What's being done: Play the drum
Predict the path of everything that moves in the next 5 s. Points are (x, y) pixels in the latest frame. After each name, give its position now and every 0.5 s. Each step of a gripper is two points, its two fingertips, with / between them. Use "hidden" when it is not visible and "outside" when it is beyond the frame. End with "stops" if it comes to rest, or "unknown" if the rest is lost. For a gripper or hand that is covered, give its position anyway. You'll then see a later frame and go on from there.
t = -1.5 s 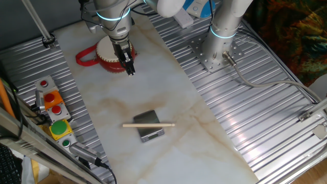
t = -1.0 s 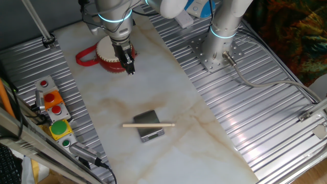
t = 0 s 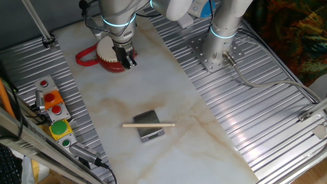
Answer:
gripper: (126, 68)/(126, 68) (125, 69)/(125, 69) (117, 86)/(117, 86) (114, 95)/(114, 95) (115, 94)/(115, 94) (115, 95)/(115, 95) (115, 94)/(115, 94) (115, 94)/(115, 94) (115, 94)/(115, 94) (115, 95)/(115, 95) (119, 104)/(119, 104)

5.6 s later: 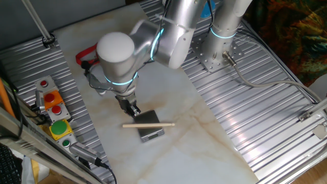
gripper: (130, 114)/(130, 114) (136, 118)/(136, 118) (140, 124)/(140, 124) (144, 125)/(144, 125) (146, 123)/(146, 123) (146, 124)/(145, 121) (147, 129)/(145, 119) (148, 131)/(145, 119) (147, 130)/(145, 120) stops

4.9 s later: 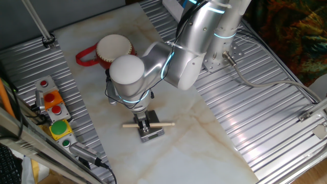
wooden drumstick: (149, 125) (148, 125) (146, 123) (145, 122) (140, 118) (134, 112) (128, 104) (124, 92) (120, 80) (118, 72) (118, 71)
gripper: (146, 128)/(144, 122) (145, 127)/(145, 124) (144, 127)/(143, 124) (143, 125)/(141, 123) (141, 122)/(139, 121) (136, 115)/(133, 115) (128, 104)/(125, 104) (124, 88)/(121, 88) (122, 79)/(119, 79) (119, 75)/(116, 75) (119, 72)/(117, 72)

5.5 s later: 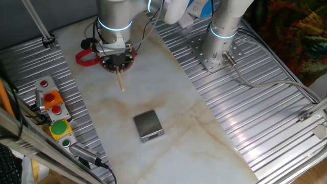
gripper: (119, 72)/(116, 72) (119, 72)/(117, 72) (120, 72)/(117, 72) (120, 72)/(117, 72) (119, 72)/(117, 72) (119, 72)/(117, 72) (120, 71)/(117, 72) (119, 70)/(117, 71) (118, 67)/(115, 68) (118, 66)/(115, 67) (117, 64)/(115, 65)

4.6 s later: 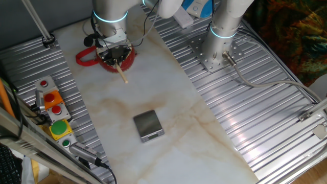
wooden drumstick: (116, 63) (117, 62) (118, 61) (119, 60) (119, 59) (119, 57) (119, 56) (119, 55) (118, 59) (119, 61) (118, 62)
gripper: (118, 65)/(115, 67) (117, 64)/(115, 65) (117, 65)/(114, 65) (120, 64)/(117, 65) (120, 62)/(118, 63) (120, 60)/(117, 61) (121, 56)/(119, 57) (121, 57)/(119, 57) (118, 62)/(116, 62) stops

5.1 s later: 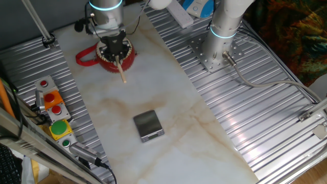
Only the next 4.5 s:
wooden drumstick: (118, 62) (121, 72) (123, 75) (125, 76) (127, 76) (128, 79) (130, 88) (133, 92) stops
gripper: (120, 65)/(117, 66) (123, 73)/(120, 74) (125, 77)/(122, 77) (126, 79)/(124, 78) (126, 80)/(124, 79) (125, 83)/(123, 81) (130, 92)/(129, 90) (131, 95)/(130, 93) (131, 96)/(130, 94) (133, 97)/(128, 92)

